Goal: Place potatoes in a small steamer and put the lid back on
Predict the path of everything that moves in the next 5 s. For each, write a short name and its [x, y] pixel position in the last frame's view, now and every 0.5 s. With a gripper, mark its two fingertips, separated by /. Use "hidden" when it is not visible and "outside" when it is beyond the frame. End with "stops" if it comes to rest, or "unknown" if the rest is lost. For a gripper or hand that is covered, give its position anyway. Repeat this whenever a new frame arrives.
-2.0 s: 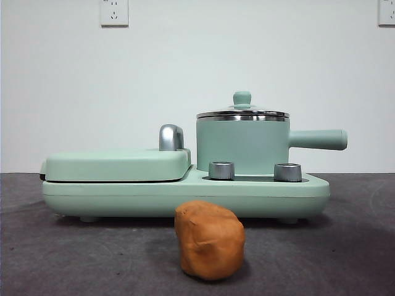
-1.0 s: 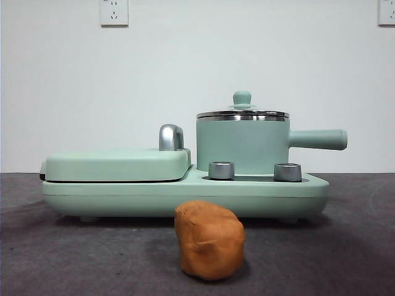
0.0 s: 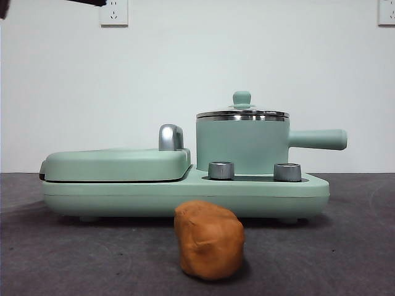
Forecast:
glass lid with green knob: [243, 108] [243, 108] [243, 108] [243, 108] [243, 108] [243, 108] [243, 108] [243, 108] [243, 108] [244, 109] [249, 101]
left gripper: [106, 4]/[120, 0] [106, 18]/[127, 0] [127, 29]/[157, 0] [176, 48]/[213, 0] [215, 73]/[258, 52] [231, 92]/[274, 81] [228, 102]/[271, 95] [233, 103]/[266, 100] [236, 103]/[256, 102] [238, 103]/[252, 102] [241, 93]/[257, 91]

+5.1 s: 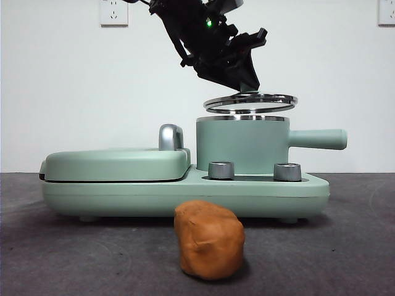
glass lid with green knob: [250, 100] [233, 74] [197, 48] [158, 36] [141, 41] [139, 41] [139, 41] [138, 42] [136, 43] [134, 45] [133, 45]
orange-brown potato: [210, 240] [210, 240] [210, 240] [210, 240] [210, 240] [210, 240] [211, 241] [212, 238] [202, 118] [217, 65] [244, 94]
left gripper: [242, 91]/[258, 89] [225, 64]/[242, 62] [190, 37]/[206, 33] [151, 23]/[168, 21] [134, 28]/[151, 27] [132, 29]/[149, 28] [132, 29]/[149, 28] [132, 30]/[148, 28] [129, 31]/[147, 29] [127, 32]/[145, 30] [127, 32]/[144, 30]
right gripper: outside outside [253, 66]/[319, 98] [178, 142]/[256, 163] [157, 211]/[239, 217] [168, 239]/[239, 236] [176, 239]/[233, 231] [178, 237]/[230, 225] [174, 122]/[224, 113] [197, 63]/[233, 63] [228, 91]/[257, 90]

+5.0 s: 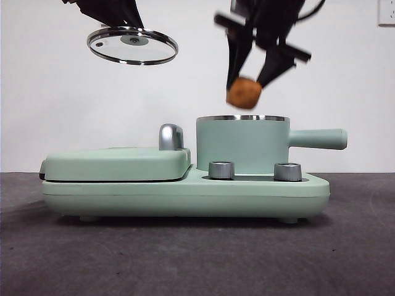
glass lid with green knob: [133, 45] [133, 46] [133, 49] [132, 51] [144, 49] [177, 48] [211, 66] [235, 98] [240, 106] [243, 107] [243, 108]
orange-brown potato: [244, 93] [242, 126] hidden hidden hidden hidden hidden hidden hidden hidden hidden
left gripper: [127, 32]/[144, 30] [127, 33]/[144, 31] [128, 36]/[144, 34] [127, 37]/[144, 35] [138, 35]/[155, 32] [170, 33]/[186, 30] [204, 52]/[221, 48] [227, 86]/[244, 83] [233, 97]/[249, 95] [235, 101]/[251, 99] [235, 102]/[252, 100]
right gripper: [228, 90]/[257, 88] [227, 123]/[252, 122] [229, 127]/[256, 127] [227, 89]/[265, 101] [266, 20]/[308, 36] [296, 2]/[341, 22] [310, 5]/[360, 39] [296, 0]/[346, 19] [297, 0]/[347, 21] stops

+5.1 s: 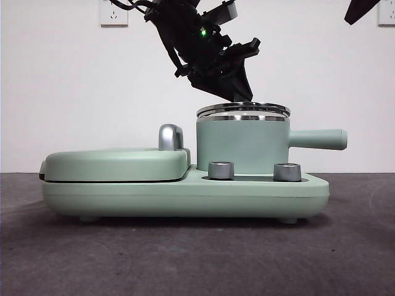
left gripper: [235, 102]/[252, 100] [236, 102]/[252, 100] [236, 100]/[252, 99] [235, 102]/[253, 102] [224, 77]/[246, 70] [211, 39]/[236, 23] outside outside outside outside outside
right gripper: [299, 0]/[348, 23] [299, 0]/[348, 23] [299, 0]/[348, 23] [299, 0]/[348, 23] [299, 0]/[347, 23] [311, 0]/[357, 31] [324, 0]/[364, 36] [318, 0]/[351, 21] [313, 0]/[341, 8] stops

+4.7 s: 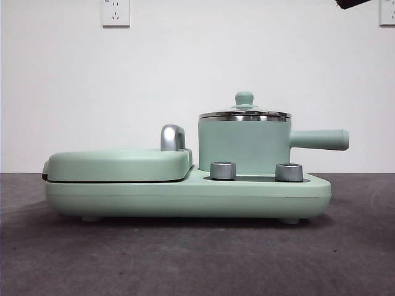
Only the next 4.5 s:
right gripper: [312, 0]/[339, 6] [312, 0]/[339, 6] [312, 0]/[339, 6] [312, 0]/[339, 6] [312, 0]/[339, 6] [335, 0]/[362, 12] outside outside outside outside

